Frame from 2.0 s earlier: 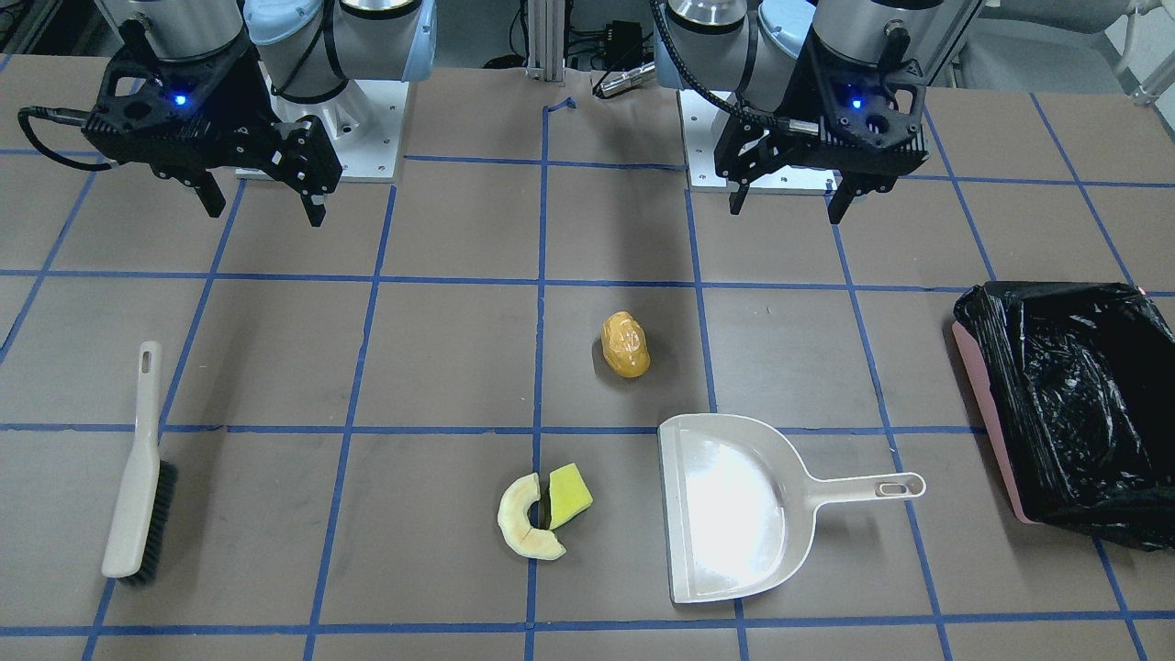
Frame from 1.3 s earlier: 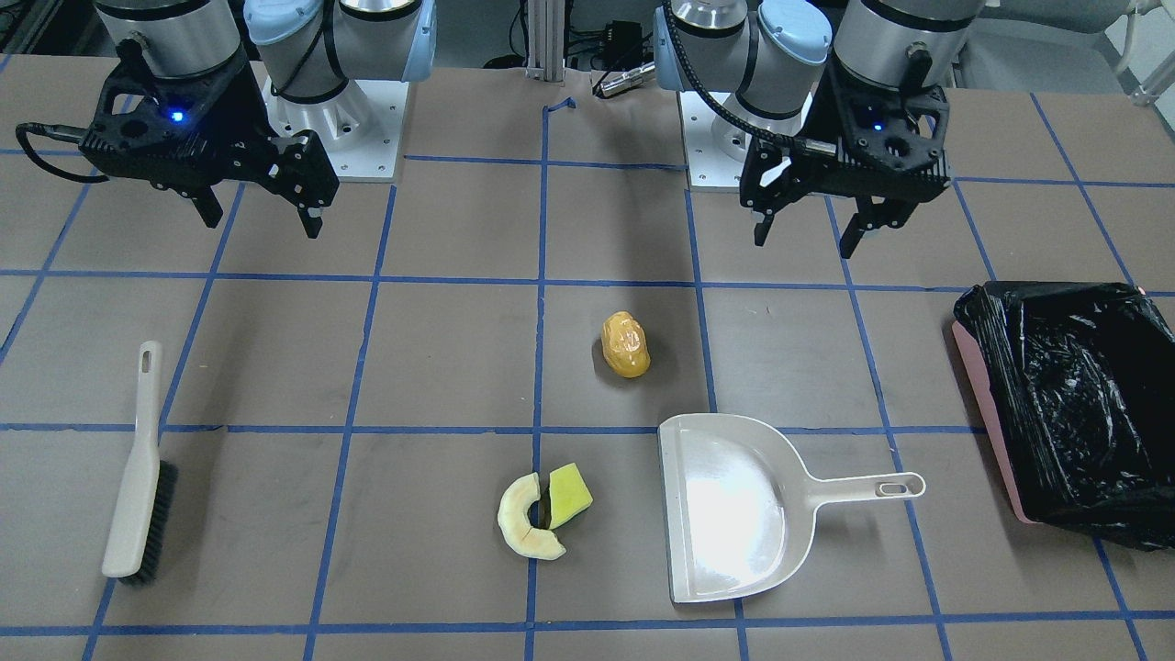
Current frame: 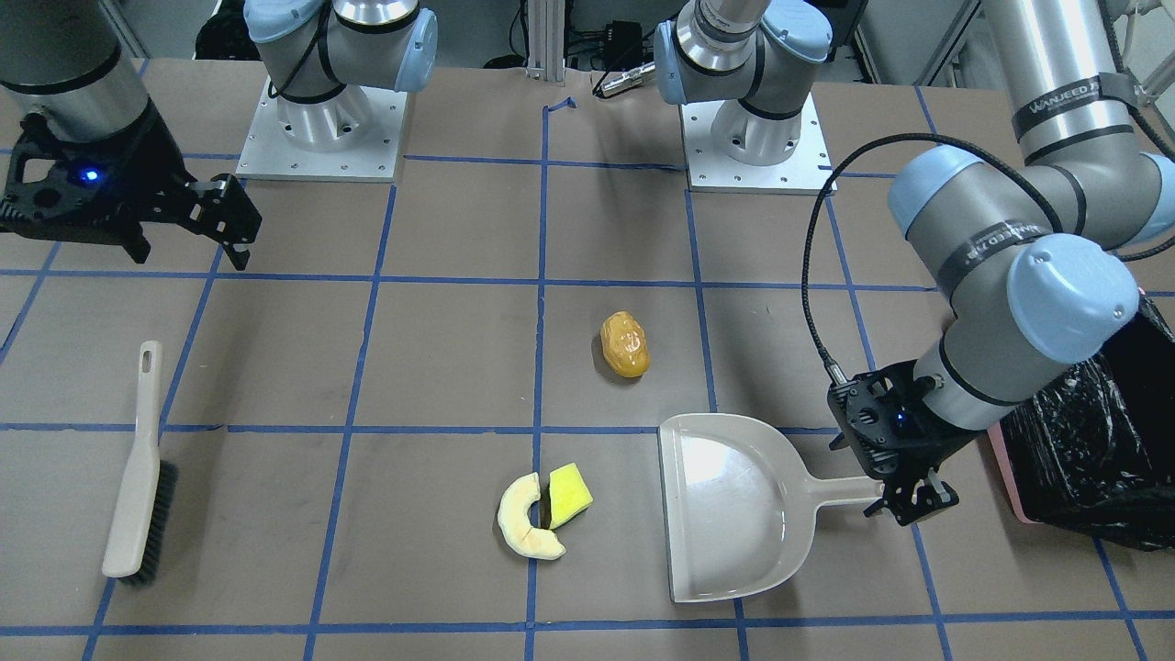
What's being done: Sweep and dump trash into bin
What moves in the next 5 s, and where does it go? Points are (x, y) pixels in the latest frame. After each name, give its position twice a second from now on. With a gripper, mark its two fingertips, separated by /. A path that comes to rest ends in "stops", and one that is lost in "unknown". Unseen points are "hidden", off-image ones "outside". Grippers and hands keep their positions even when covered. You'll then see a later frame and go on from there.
white hand brush: (141, 470) (141, 470) (141, 470) (141, 470) (141, 470) (141, 470) (142, 470) (143, 468) (206, 470) (271, 471) (344, 471)
robot's left gripper: (866, 506)/(833, 446) (853, 525)/(828, 466) (842, 515)/(821, 457) (844, 516)/(826, 453) (840, 524)/(821, 454) (834, 523)/(816, 454) (826, 508)/(817, 471) (823, 500)/(817, 476) (819, 498)/(813, 473) stops
robot's right gripper: (248, 265)/(156, 258) (167, 304)/(73, 304) (132, 344)/(40, 346) (142, 376)/(57, 381) (170, 389)/(92, 396) (180, 395)/(110, 402) (183, 394)/(131, 398) (168, 395)/(148, 397) (162, 396)/(141, 396) (254, 397)/(233, 398) (372, 392)/(351, 394)

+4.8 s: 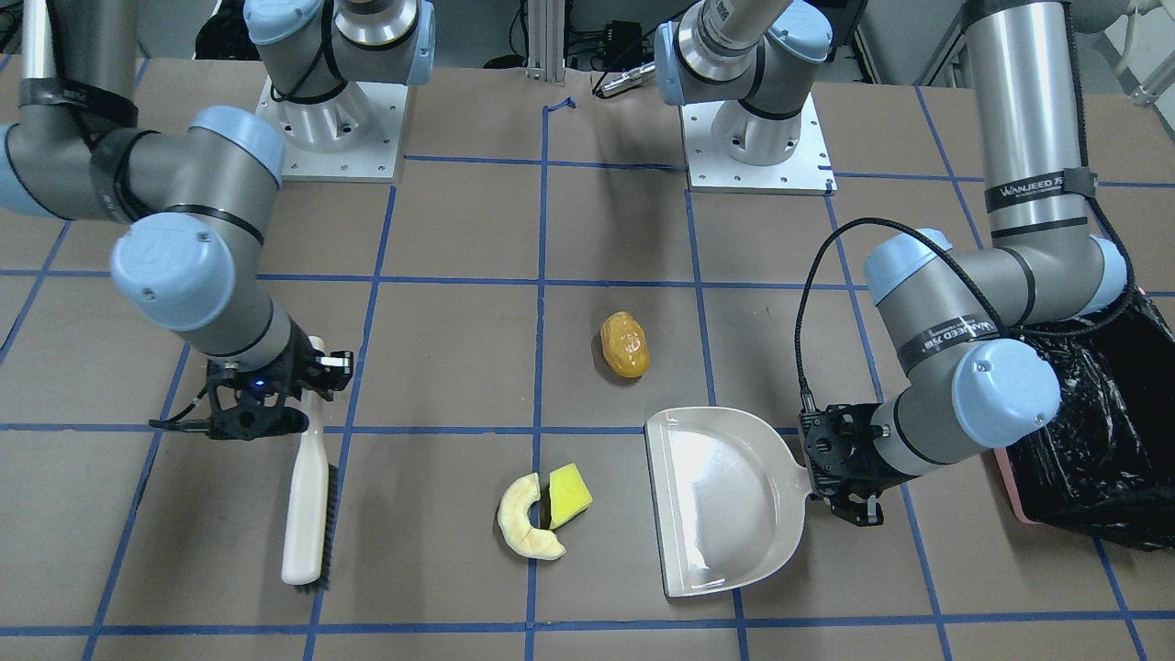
white hand brush: (308, 472) (390, 470) (472, 468) (544, 468) (616, 468) (619, 463) (604, 455) (588, 448) (579, 415) (570, 381) (577, 358)
white dustpan: (753, 496) (753, 496) (753, 496) (753, 495) (753, 494) (755, 487) (757, 478) (760, 468) (757, 430) (753, 390) (751, 368)
pale curved fruit slice: (525, 520) (525, 520) (527, 520) (582, 524) (638, 528) (674, 519) (705, 507) (735, 494) (732, 455) (728, 414) (725, 392)
yellow-green sponge piece: (566, 496) (566, 496) (567, 496) (618, 502) (668, 507) (705, 506) (737, 502) (770, 498) (765, 458) (758, 418) (755, 395)
robot's left gripper: (813, 494)/(807, 470) (814, 493)/(808, 469) (814, 493)/(808, 468) (812, 491)/(806, 467) (811, 491)/(805, 466) (811, 491)/(805, 466) (815, 490)/(810, 465) (825, 451)/(820, 427) (815, 384)/(811, 362) (806, 369)/(802, 348) (805, 368)/(801, 347)
robot's right gripper: (325, 394)/(304, 395) (420, 388)/(399, 389) (479, 389)/(460, 390) (541, 387)/(522, 386) (626, 389)/(607, 387) (695, 395)/(677, 391) (670, 376)/(650, 373) (598, 351)/(578, 348) (573, 305)/(554, 302) (582, 292)/(564, 289) (599, 281)/(582, 278)

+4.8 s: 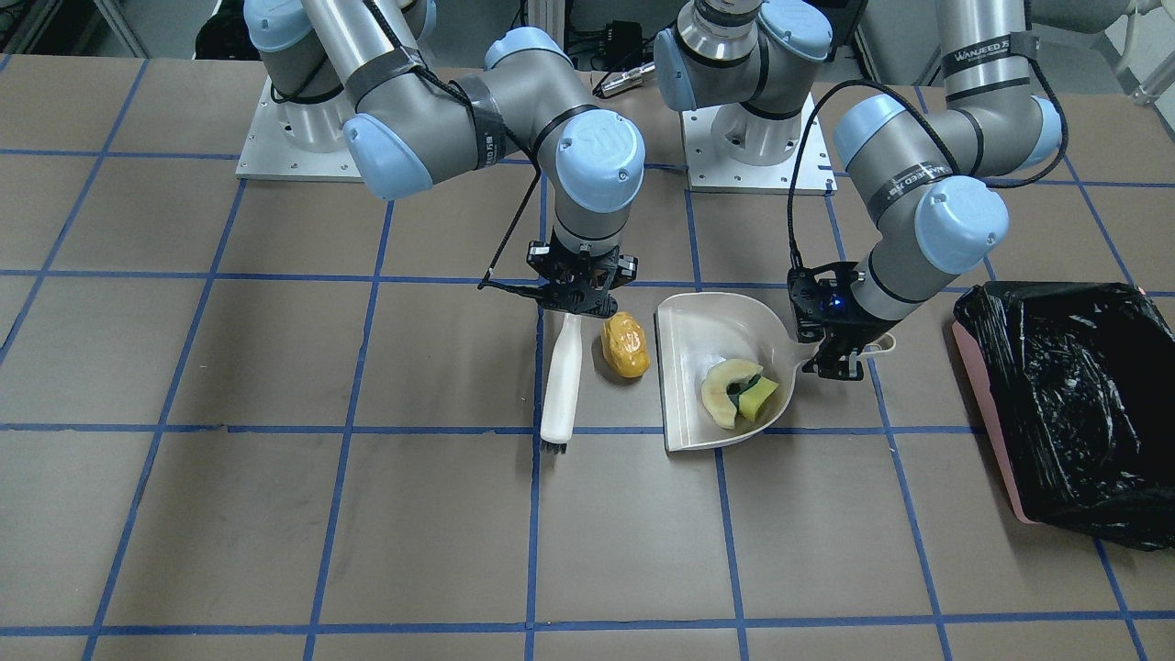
white hand brush: (566, 362) (592, 353) (619, 344) (643, 342) (653, 348) (521, 387) (389, 427) (286, 459) (208, 484) (131, 508) (138, 496)
white dustpan: (751, 367) (751, 368) (751, 369) (751, 370) (751, 371) (751, 372) (751, 372) (752, 374) (755, 376) (758, 378) (891, 352)
orange-brown potato: (624, 343) (643, 346) (662, 349) (683, 349) (705, 347) (704, 348) (703, 349) (704, 350) (705, 352) (707, 354) (841, 325)
pale curved fruit slice: (725, 391) (725, 393) (725, 394) (726, 395) (727, 397) (728, 397) (729, 398) (730, 400) (733, 402) (736, 404) (877, 379)
yellow-green sponge piece: (755, 395) (755, 396) (755, 398) (755, 399) (757, 400) (757, 401) (758, 402) (760, 403) (764, 405) (767, 408) (911, 378)
robot's left gripper: (805, 368)/(801, 347) (805, 369)/(801, 348) (805, 369)/(800, 348) (805, 369)/(800, 348) (805, 369)/(800, 348) (805, 369)/(801, 349) (806, 370)/(802, 349) (806, 370)/(802, 350) (807, 371)/(802, 350) (817, 375)/(811, 355) (923, 365)/(912, 342)
robot's right gripper: (591, 287)/(573, 283) (610, 272)/(593, 268) (651, 273)/(635, 269) (702, 286)/(685, 281) (680, 286)/(664, 281) (601, 297)/(582, 292) (430, 344)/(408, 340) (264, 388)/(242, 384) (197, 424)/(175, 422) (177, 426)/(155, 425) (182, 419)/(161, 417)

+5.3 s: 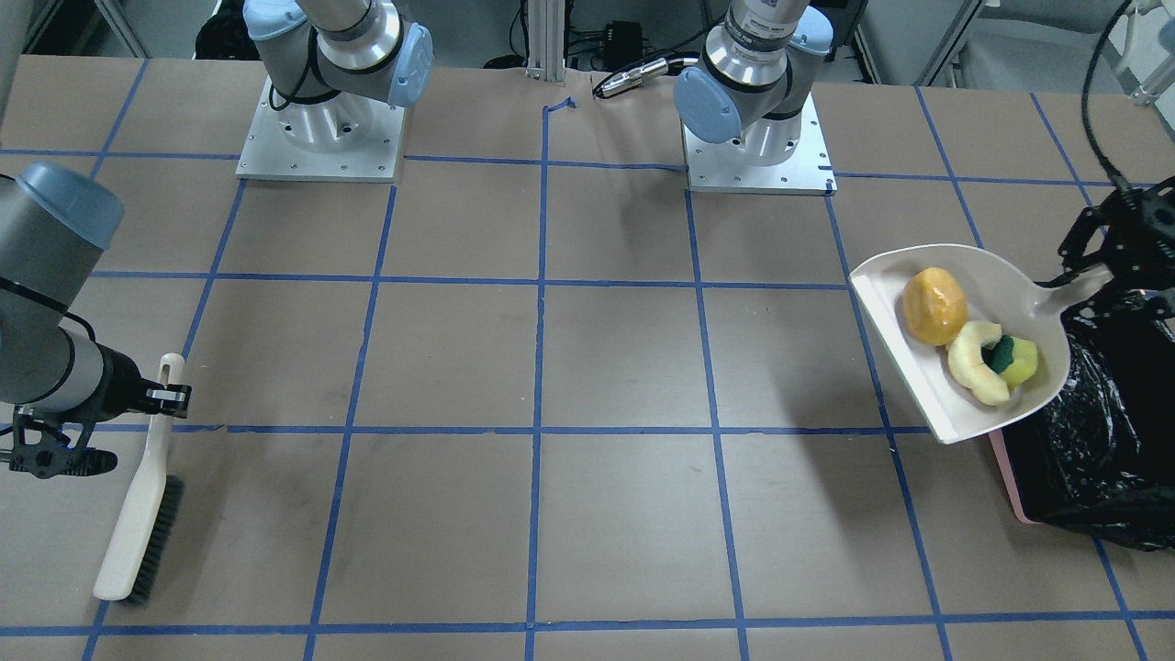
white dustpan: (984, 334) (1063, 305) (1140, 277) (1153, 277) (1165, 277) (1171, 273) (1171, 271) (1171, 279) (1171, 301) (1171, 323) (1171, 349)
orange-brown potato: (934, 305) (1015, 278) (1092, 253) (1078, 306) (1064, 359) (1081, 414) (1111, 452) stops
pale curved fruit slice: (975, 362) (1060, 331) (1142, 301) (1151, 303) (1160, 304) (1167, 305) (1145, 327) (1073, 385) (1066, 395) stops
yellow-green sponge piece: (1012, 358) (1093, 325) (1171, 294) hidden hidden hidden hidden hidden hidden (1133, 406) (1124, 409)
robot's left gripper: (1046, 322)/(1032, 299) (1150, 279)/(1134, 257) outside outside outside outside outside outside outside outside outside
robot's right gripper: (185, 411)/(165, 409) (181, 406)/(160, 404) (179, 404)/(158, 403) (185, 403)/(163, 403) (194, 403)/(148, 402) (190, 402)/(129, 399) (158, 363)/(76, 350) (223, 329)/(136, 319) (288, 325)/(200, 316) (287, 310)/(197, 302) (286, 306)/(194, 297)

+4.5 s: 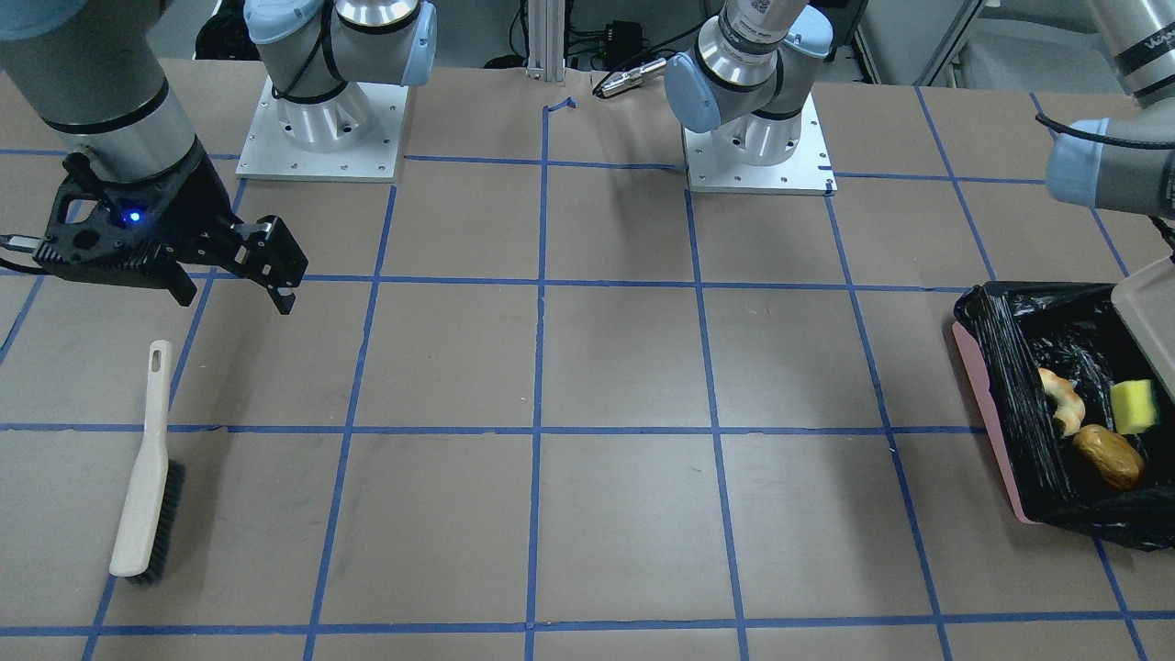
white dustpan: (1171, 323) (1171, 349) (1171, 375) (1123, 402) (1020, 429) (917, 451) (814, 472) (784, 482) (770, 490) stops
yellow-green sponge piece: (1133, 406) (1124, 409) (1115, 413) (1111, 415) (1111, 415) hidden hidden hidden (1111, 415) stops
robot's left gripper: outside outside outside outside (1140, 420)/(1123, 395) (955, 461)/(944, 434) (872, 488)/(867, 462) (847, 499)/(845, 474) (823, 511)/(822, 486) (825, 522)/(823, 472) (849, 498)/(837, 423)
robot's right gripper: (287, 310)/(197, 302) (286, 306)/(194, 297) (285, 306)/(194, 298) (286, 306)/(194, 298) (286, 306)/(194, 298) (285, 306)/(194, 298) (284, 306)/(193, 298) (284, 307)/(193, 299) (286, 307)/(195, 298) (294, 296)/(204, 288) (324, 276)/(233, 271)

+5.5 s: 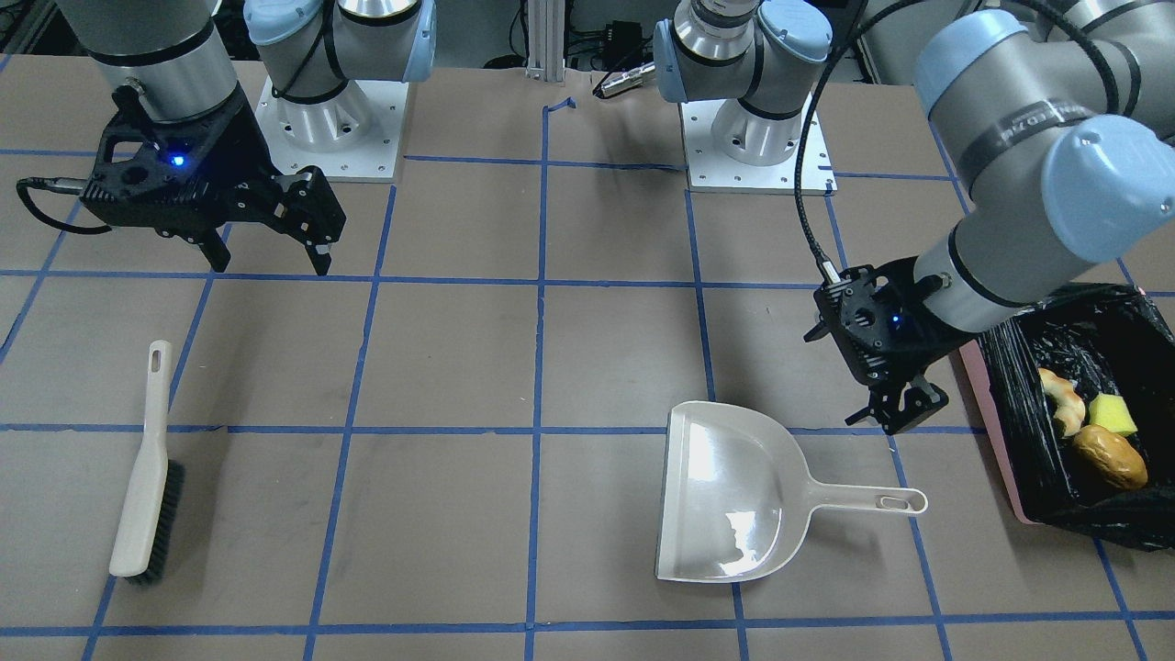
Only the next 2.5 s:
robot's left gripper: (848, 420)/(811, 344) (857, 356)/(796, 291) (820, 314)/(739, 276) (851, 266)/(761, 251) (856, 244)/(766, 232) (854, 243)/(764, 232)
robot's right gripper: (324, 271)/(232, 268) (323, 254)/(229, 251) (322, 245)/(228, 242) stops

